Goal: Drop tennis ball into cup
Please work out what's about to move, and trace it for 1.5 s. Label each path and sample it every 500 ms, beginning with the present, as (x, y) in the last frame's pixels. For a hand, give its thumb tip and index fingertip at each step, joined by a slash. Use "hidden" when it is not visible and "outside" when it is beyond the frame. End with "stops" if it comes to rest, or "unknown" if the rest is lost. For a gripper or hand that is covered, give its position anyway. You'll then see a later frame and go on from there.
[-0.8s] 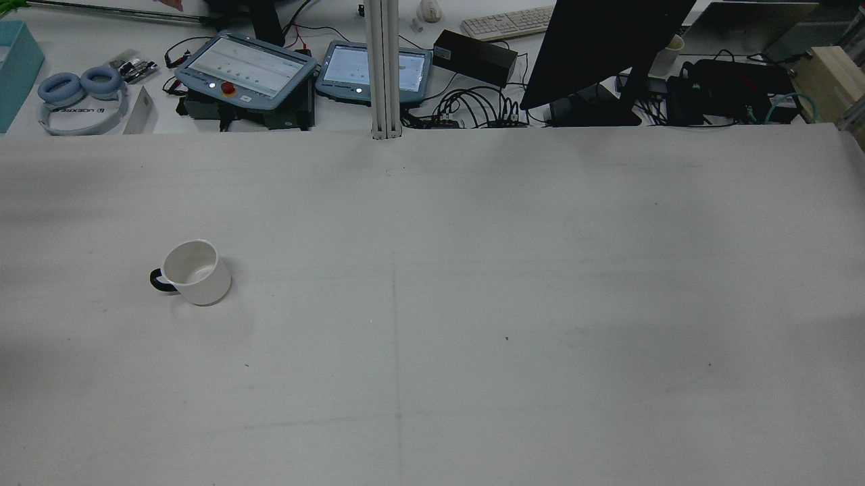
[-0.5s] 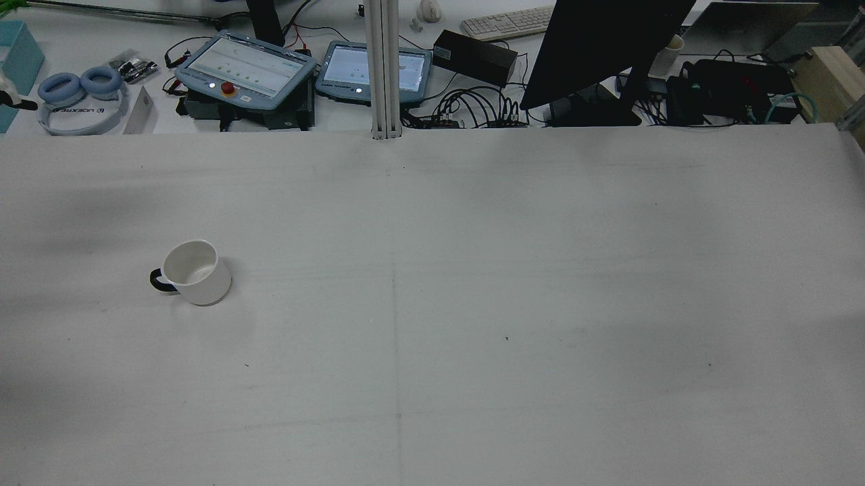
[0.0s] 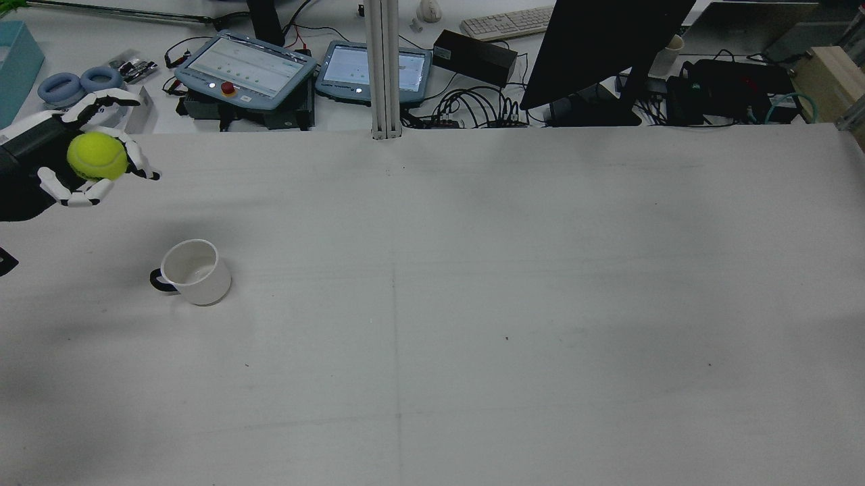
yellow tennis ball: (97, 158) (136, 189) (178, 243) (192, 270)
robot hand: (112, 182)/(158, 177) (151, 213)/(191, 202) (170, 224)/(202, 211) (173, 223)/(201, 211)

